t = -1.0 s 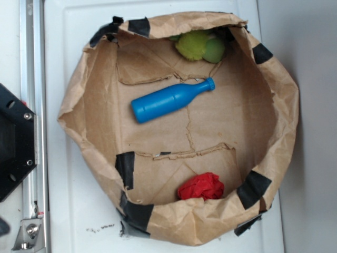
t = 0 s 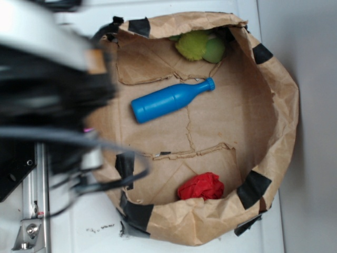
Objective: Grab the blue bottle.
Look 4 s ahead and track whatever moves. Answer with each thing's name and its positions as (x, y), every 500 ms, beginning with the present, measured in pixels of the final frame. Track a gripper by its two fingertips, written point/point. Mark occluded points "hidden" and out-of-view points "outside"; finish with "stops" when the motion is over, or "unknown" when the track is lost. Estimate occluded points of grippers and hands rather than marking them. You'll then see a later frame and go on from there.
blue plastic bottle: (170, 101) (170, 101) (170, 101) (170, 101) (170, 101) (171, 102) (172, 103) (174, 99) (180, 74)
black robot gripper: (92, 155)/(96, 66) (162, 101)/(166, 35) (164, 106)/(168, 40) (159, 146)/(156, 78) (151, 134)/(147, 71) (154, 121)/(151, 68) (164, 120)/(161, 81) (174, 116)/(169, 86) (180, 96)/(172, 61)

